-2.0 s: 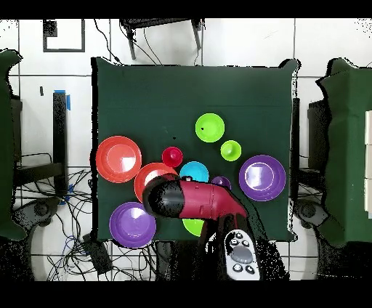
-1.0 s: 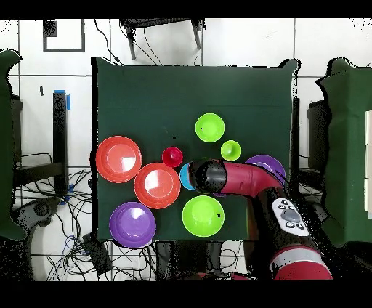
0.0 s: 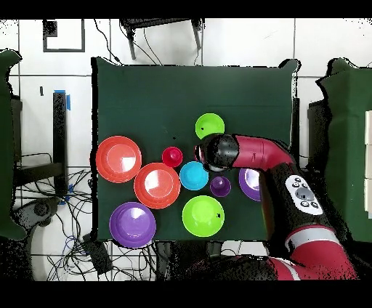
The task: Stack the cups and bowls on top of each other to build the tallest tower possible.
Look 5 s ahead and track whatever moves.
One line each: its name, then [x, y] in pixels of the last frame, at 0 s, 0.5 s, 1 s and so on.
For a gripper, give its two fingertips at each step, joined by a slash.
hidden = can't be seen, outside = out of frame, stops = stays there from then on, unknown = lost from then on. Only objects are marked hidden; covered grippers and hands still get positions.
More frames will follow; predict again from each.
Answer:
gripper: [204, 153]/[215, 152] [207, 144]/[218, 143] [212, 136]/[223, 135] [215, 137]/[226, 135] [216, 144]/[227, 142] [209, 157]/[220, 155] [208, 166]/[218, 163] [213, 167]/[224, 164] [218, 166]/[228, 164] [218, 164]/[229, 162] [220, 166]/[231, 164]

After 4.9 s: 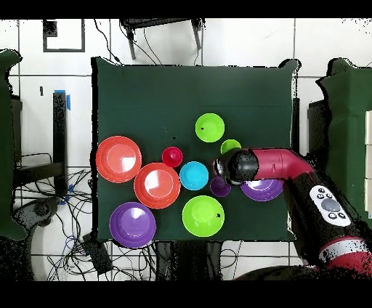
gripper: [221, 166]/[231, 163] [219, 168]/[229, 165] [214, 166]/[224, 163] [210, 162]/[220, 159] [212, 160]/[222, 156] [216, 158]/[227, 154] [218, 157]/[228, 154] [216, 156]/[227, 153] [214, 155]/[225, 152] [213, 157]/[223, 154] [212, 158]/[223, 154]

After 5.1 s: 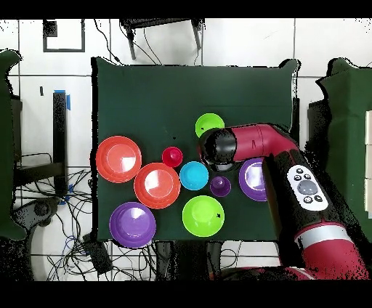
gripper: [213, 158]/[223, 154] [215, 156]/[226, 153] [217, 154]/[228, 150] [220, 150]/[231, 147] [217, 151]/[228, 148] [217, 152]/[228, 149] [217, 148]/[228, 145] [223, 147]/[223, 147] [223, 147]/[223, 147] [222, 143]/[222, 143] [221, 127]/[221, 127]

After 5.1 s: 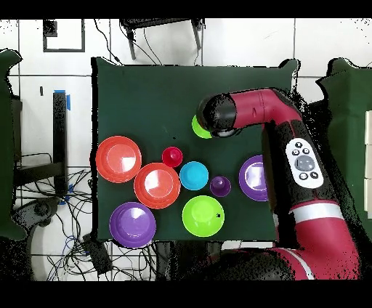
gripper: [221, 115]/[221, 115] [217, 85]/[217, 85] [197, 71]/[197, 71] [172, 77]/[172, 77] [158, 91]/[158, 91] [161, 98]/[161, 98] [172, 97]/[172, 97] [183, 94]/[183, 94] [182, 98]/[182, 98] [177, 105]/[185, 99] [179, 104]/[188, 97]

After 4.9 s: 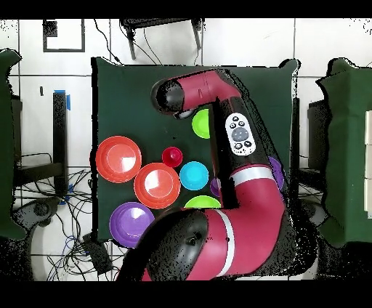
small green bowl: [207, 124] [207, 124] [207, 124] [207, 124] [207, 124] [207, 124] [207, 124] [207, 124] hidden [201, 127] [200, 128]
gripper: [178, 105]/[187, 98] [179, 104]/[188, 97] [174, 99]/[183, 92] [168, 89]/[178, 82] [171, 82]/[182, 74] [180, 87]/[190, 79] [191, 106]/[201, 99] [199, 112]/[209, 105] [201, 118]/[210, 112] [199, 130]/[207, 123] [193, 141]/[202, 134]

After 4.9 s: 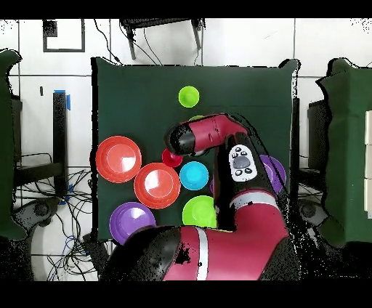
small green bowl: [199, 130] [205, 123] [205, 123] [205, 123] [205, 123] [205, 125] [206, 127] hidden [225, 120] [228, 115] [231, 110]
gripper: [194, 140]/[202, 133] [194, 148]/[203, 141] [192, 144]/[201, 138] [191, 145]/[199, 139] [190, 145]/[199, 138] [188, 143]/[197, 137] [187, 141]/[196, 135] [182, 136]/[191, 129] [181, 126]/[189, 120] [183, 118]/[192, 111] [188, 109]/[197, 103]

